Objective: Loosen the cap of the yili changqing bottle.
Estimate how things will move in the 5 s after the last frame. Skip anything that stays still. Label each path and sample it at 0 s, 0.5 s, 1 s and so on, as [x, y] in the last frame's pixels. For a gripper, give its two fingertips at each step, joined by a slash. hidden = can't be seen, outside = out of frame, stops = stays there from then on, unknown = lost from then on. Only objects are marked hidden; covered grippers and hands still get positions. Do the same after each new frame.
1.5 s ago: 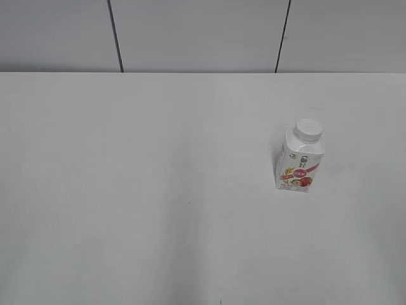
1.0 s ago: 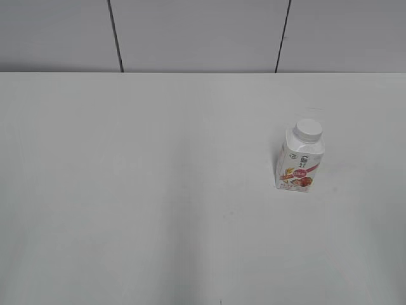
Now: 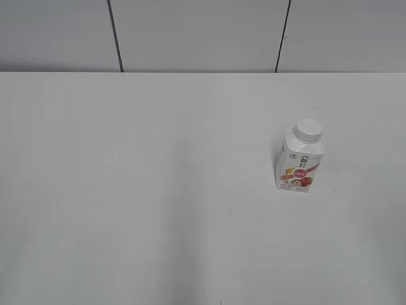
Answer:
robot's left gripper: outside outside outside outside outside outside outside/[9, 76] [77, 87]/[97, 101] [143, 104]/[151, 124] [218, 117]/[225, 142] [254, 124]/[264, 148]

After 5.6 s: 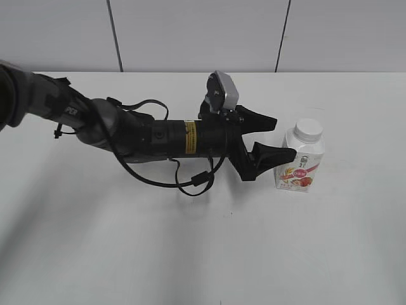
robot's left gripper: [284, 130]/[297, 153] [292, 136]/[305, 160] [295, 133]/[309, 156] [298, 135]/[308, 153] [298, 135]/[308, 153] [298, 135]/[309, 153] [298, 137]/[308, 156] [301, 141]/[309, 161] stops
robot's right gripper: outside outside outside outside outside outside outside outside outside [359, 106]/[390, 95] [313, 113]/[346, 112]

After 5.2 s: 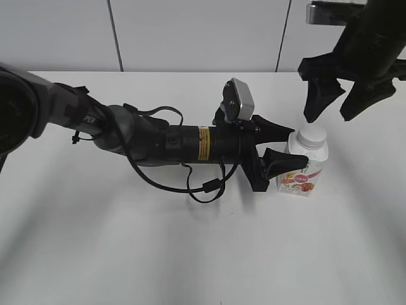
robot's right gripper: [309, 119]/[340, 117] [297, 132]/[327, 128] [299, 134]/[323, 129] [299, 137]/[322, 132] [307, 143]/[314, 128] [310, 143]/[306, 125] [301, 139]/[302, 114] [293, 121]/[322, 112] [297, 128]/[332, 125] [294, 132]/[327, 130] [299, 141]/[324, 138]

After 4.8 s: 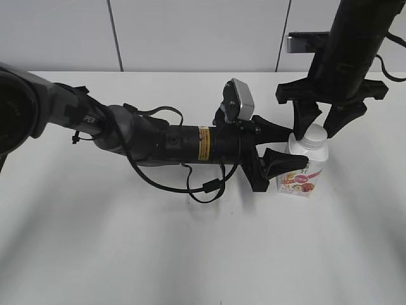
robot's right gripper: [299, 138]/[325, 136] [300, 142]/[324, 138] [316, 149]/[308, 131] [311, 149]/[301, 131] [302, 152]/[296, 128] [303, 129]/[315, 110] [302, 119]/[336, 117] [299, 133]/[332, 131] [299, 138]/[330, 136] [304, 142]/[324, 135] [317, 147]/[309, 129]

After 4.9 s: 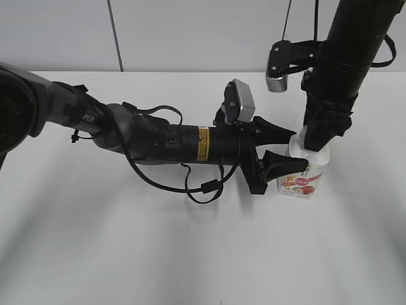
white bottle cap: [314, 136] [310, 107] [320, 88] [336, 121] [351, 154] [362, 177] stops
robot's left gripper: [302, 145]/[309, 165] [302, 145]/[309, 166] [302, 145]/[309, 166] [302, 145]/[309, 166] [302, 145]/[309, 166] [302, 145]/[309, 166] [303, 146]/[310, 167] [298, 141]/[306, 169] [252, 125]/[255, 150] [189, 43]/[203, 66] outside
robot's right gripper: [316, 147]/[311, 129] [311, 120]/[303, 102] [314, 95]/[322, 79] [361, 111]/[379, 106] [345, 170]/[365, 167] [350, 176]/[371, 175] [344, 178]/[377, 176] [345, 178]/[377, 176] [349, 165]/[382, 163] [360, 125]/[395, 123] [372, 65]/outside

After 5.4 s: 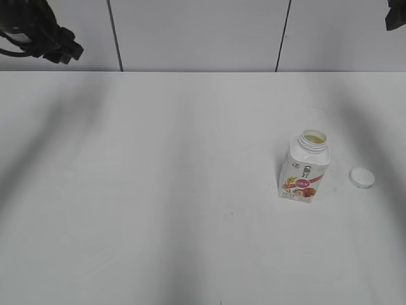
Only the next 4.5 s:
robot's left gripper: [39, 34]/[65, 47] outside/[19, 66] outside outside outside outside outside stops
robot's right gripper: [392, 25]/outside outside outside outside outside outside outside outside stops

